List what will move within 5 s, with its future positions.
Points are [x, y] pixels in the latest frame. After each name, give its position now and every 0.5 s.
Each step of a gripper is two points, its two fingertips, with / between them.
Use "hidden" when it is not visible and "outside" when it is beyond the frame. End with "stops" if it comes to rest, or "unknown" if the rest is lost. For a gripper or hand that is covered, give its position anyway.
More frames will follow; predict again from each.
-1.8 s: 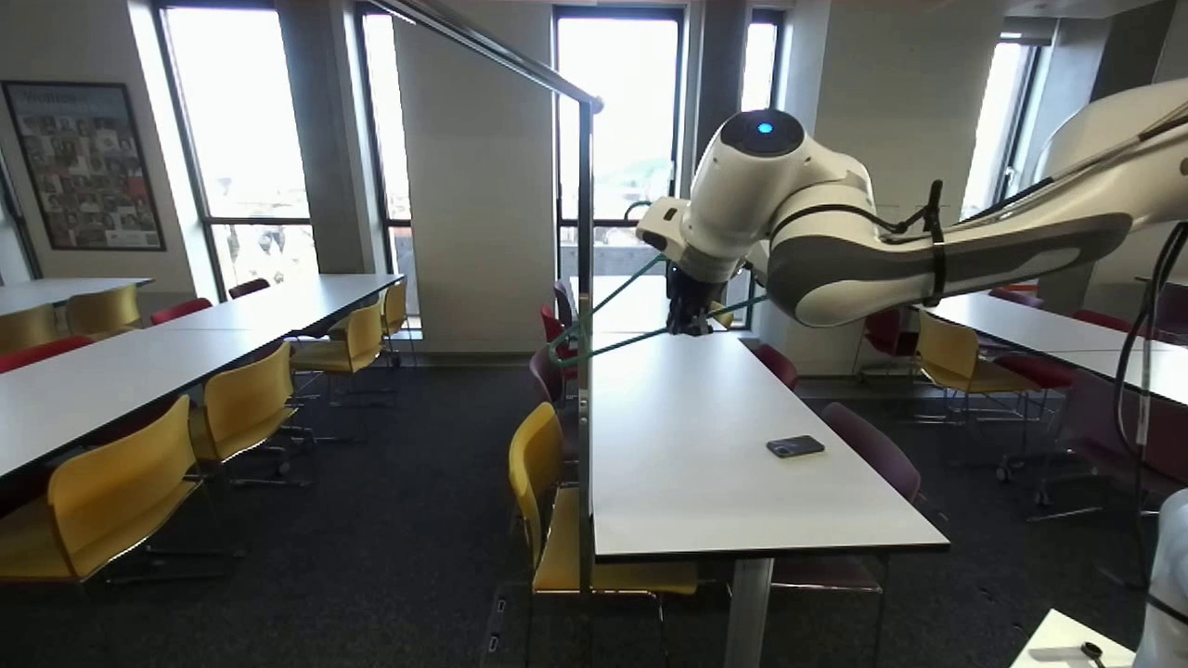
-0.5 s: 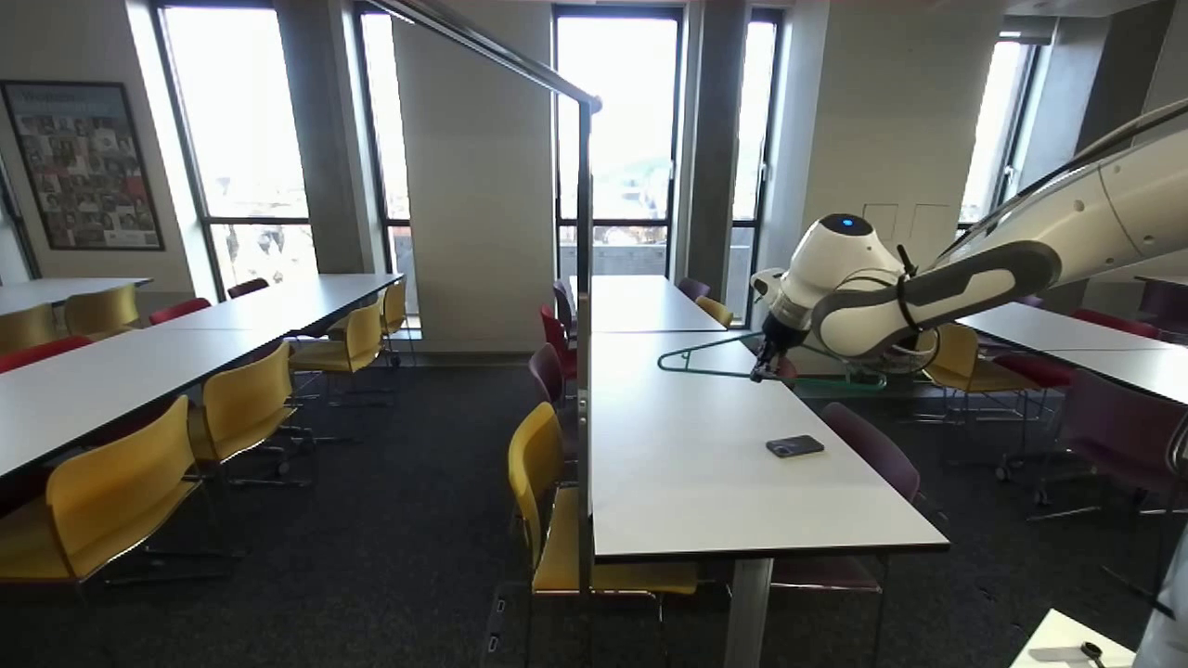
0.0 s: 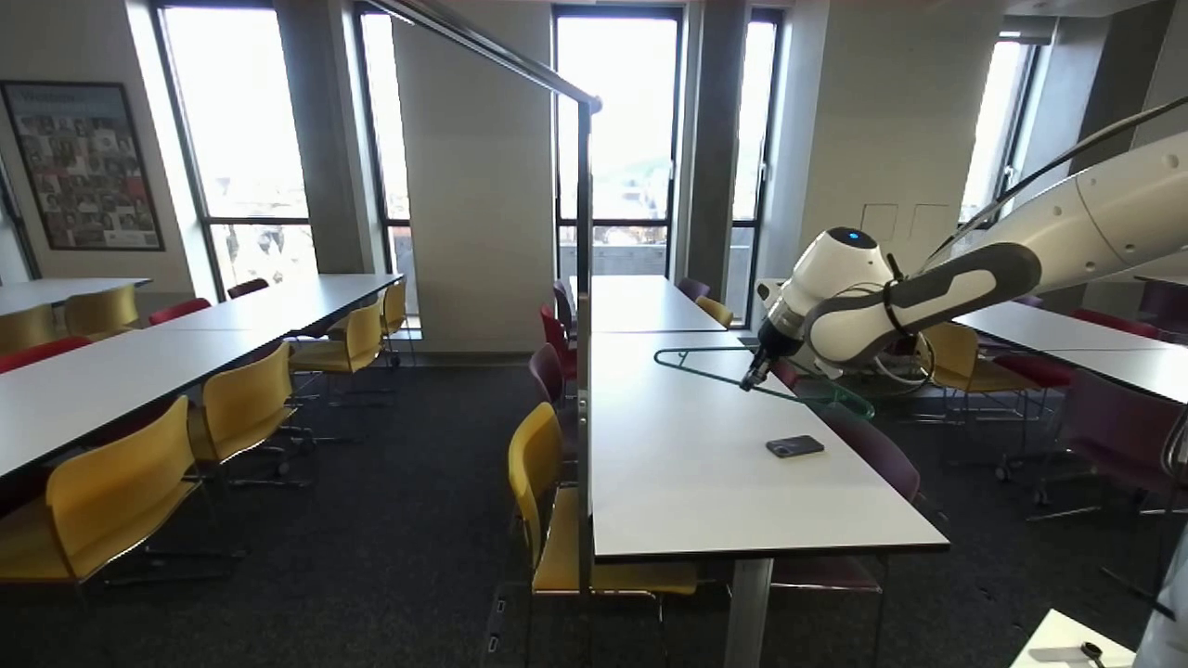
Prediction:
green plastic hanger: [767, 367] [768, 400] [769, 403] [764, 407] [758, 413] [754, 441] [759, 461] [760, 473] [760, 485] [760, 497] [757, 503]
gripper: [744, 385]/[743, 388] [748, 424]/[748, 427] [758, 426]/[759, 429] [759, 423]/[760, 426] [748, 431]/[749, 435] [745, 463]/[746, 466] [750, 477]/[751, 479] [753, 492]/[754, 494] [752, 502]/[753, 505] [756, 515]/[756, 517] [749, 508]/[752, 518]

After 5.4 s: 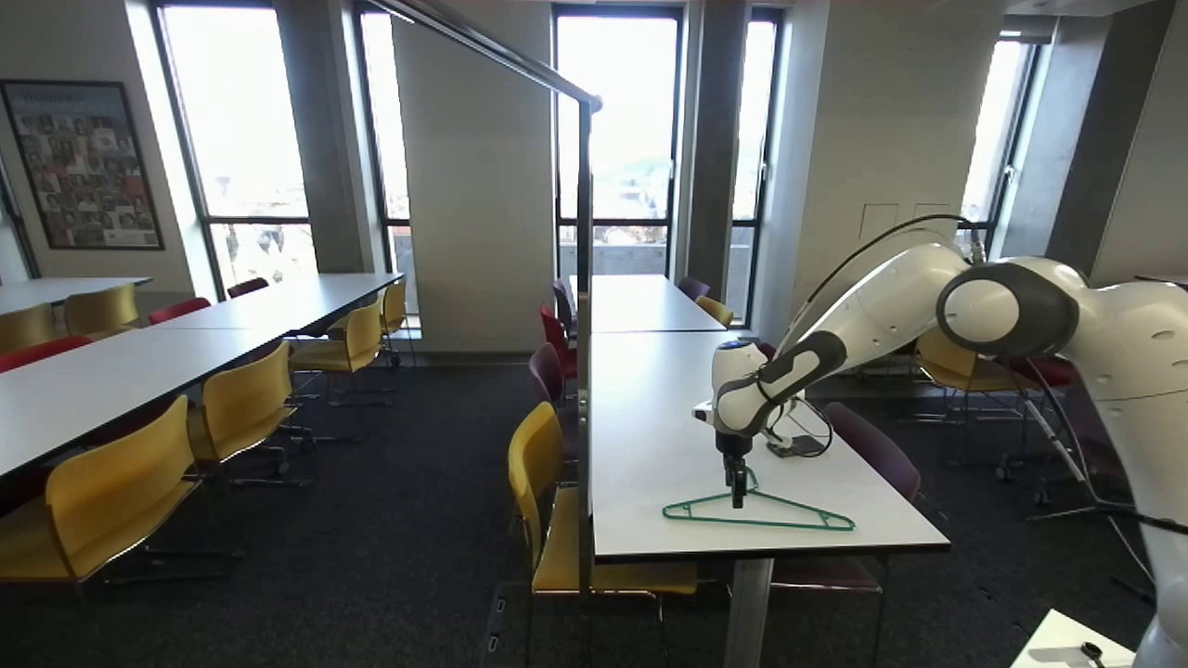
gripper: [730, 486]/[737, 506] [715, 433]/[713, 460] [745, 412]/[728, 441] [759, 434]/[744, 462] [759, 438]/[744, 466] [759, 438]/[744, 466] [759, 438]/[744, 466] [760, 440]/[748, 469] [749, 451]/[743, 472] [747, 453]/[740, 472] [745, 465]/[738, 487]

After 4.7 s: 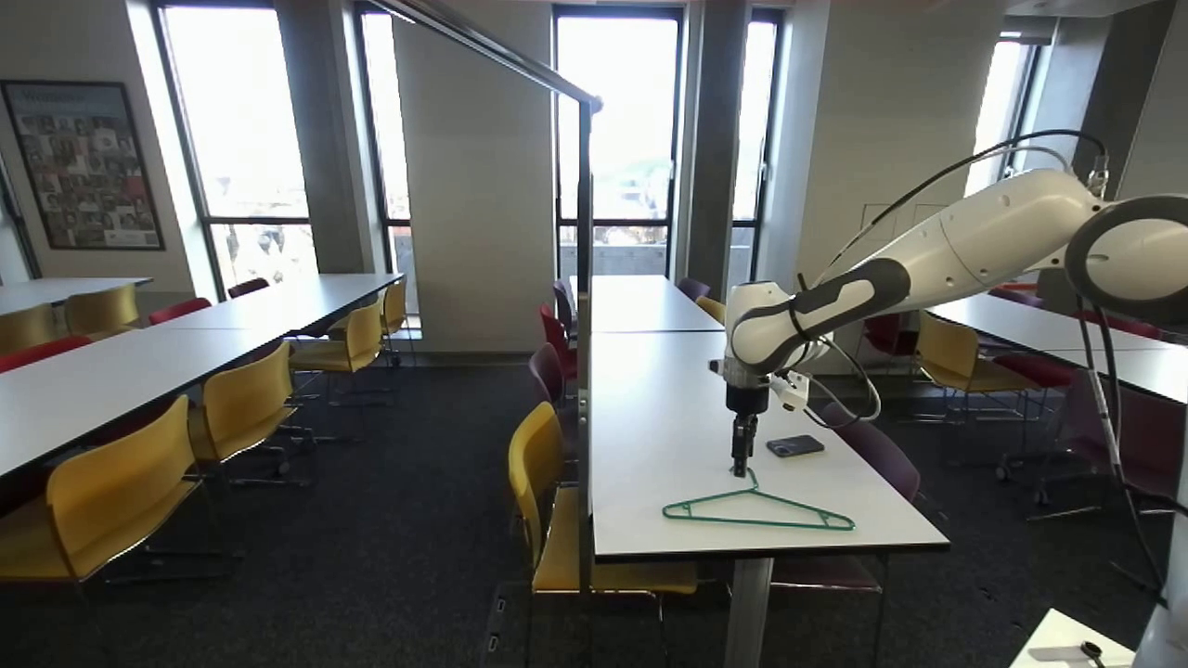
gripper: [747, 456]/[740, 476] [751, 474]/[744, 497] [758, 482]/[754, 504] [756, 484]/[754, 506] [747, 497]/[757, 522] [738, 507]/[750, 535] [739, 510]/[745, 539] [745, 509]/[747, 538] [751, 511]/[752, 537] [750, 520]/[750, 530] [749, 525]/[749, 528]

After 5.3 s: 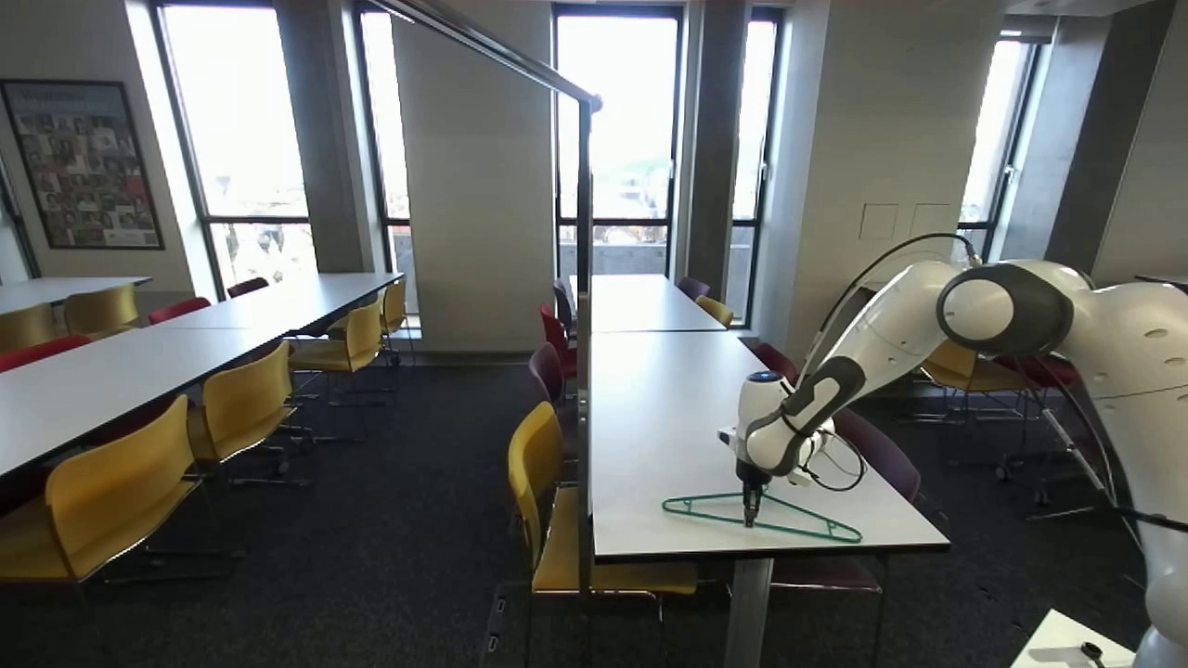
green plastic hanger: [761, 510] [738, 477] [726, 430] [732, 386] [741, 342] [742, 309] [723, 273] [708, 234] [696, 210] [690, 197] [682, 177]
gripper: [748, 523]/[748, 526] [729, 499]/[729, 502] [714, 452]/[714, 456] [713, 399]/[712, 404] [724, 362]/[723, 366] [729, 337]/[727, 341] [704, 300]/[702, 306] [686, 267]/[684, 273] [668, 237]/[667, 242] [663, 235]/[661, 241] [659, 226]/[657, 232]

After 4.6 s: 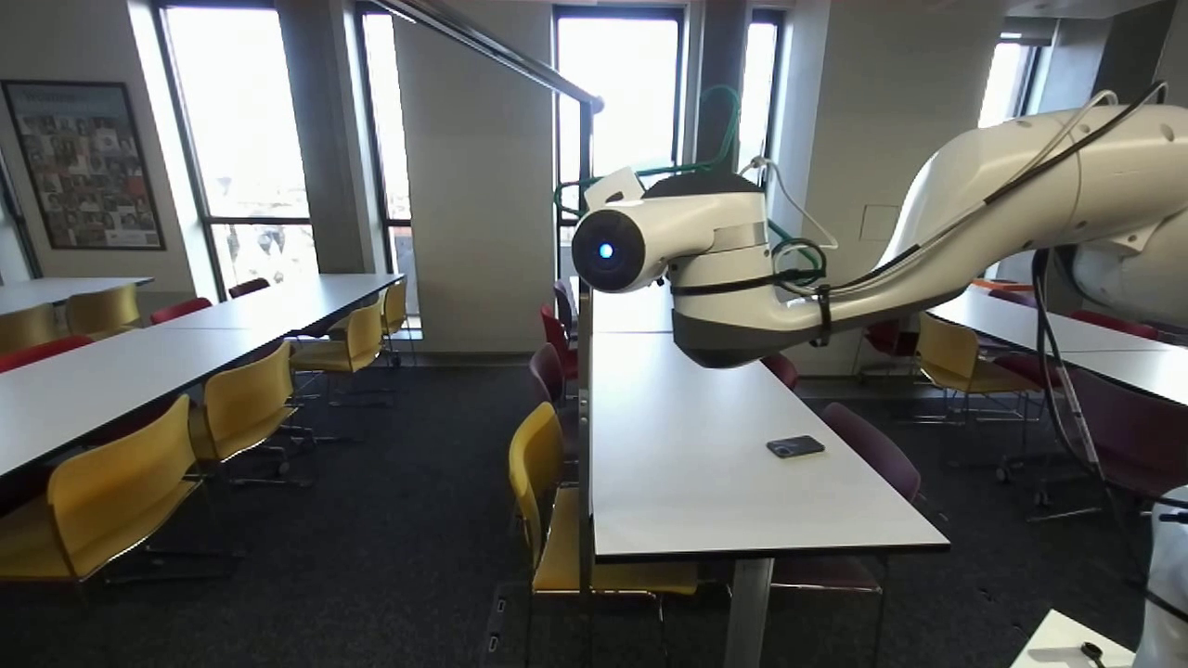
green plastic hanger: [689, 195] [681, 171] [678, 113] [651, 132] [623, 143] [611, 151] [607, 159] [604, 166] [588, 171] [571, 174] [554, 176]
gripper: [663, 235]/[661, 241] [657, 213]/[655, 219] [654, 172]/[654, 178] [640, 179]/[642, 184] [603, 176]/[606, 180] [595, 192]/[598, 197] [591, 202]/[594, 207] [585, 223]/[588, 229] [571, 228]/[580, 265] [565, 223]/[559, 282] [608, 114]/[584, 173]

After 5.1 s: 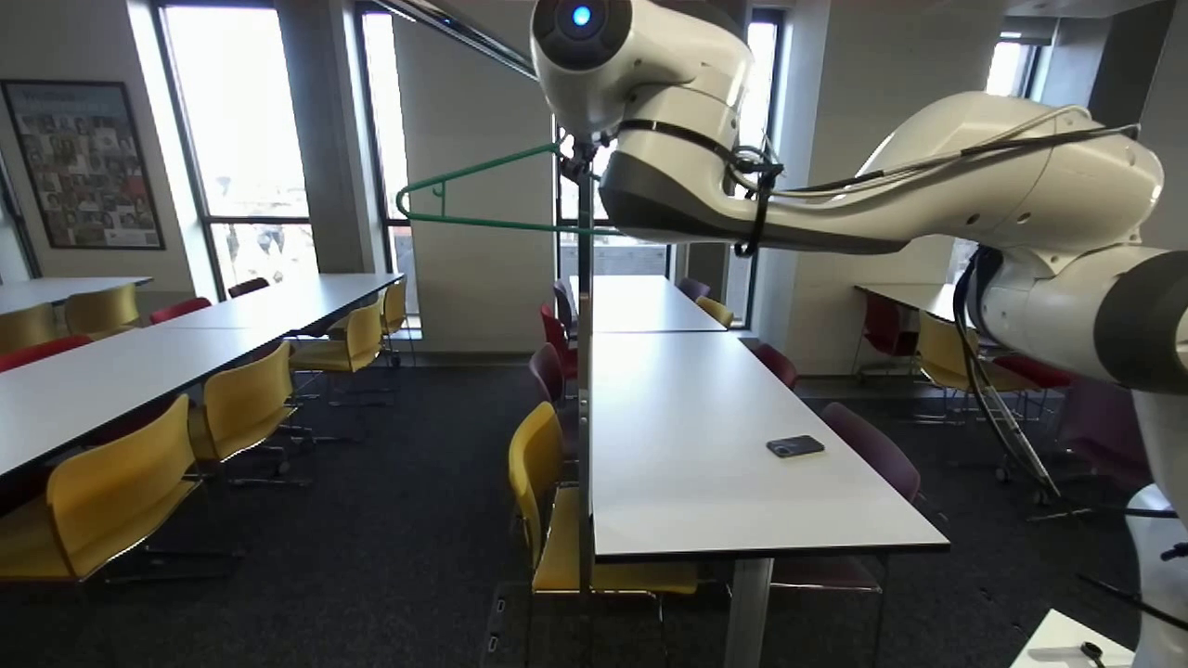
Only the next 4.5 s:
gripper: [613, 108]/[584, 165] [596, 216]/[562, 261] [627, 339]/[597, 379] [671, 361]/[644, 402] [693, 364]/[668, 410] [692, 369]/[667, 415] [670, 401]/[651, 442] [750, 474]/[736, 513] [812, 508]/[801, 551] [830, 524]/[818, 566]

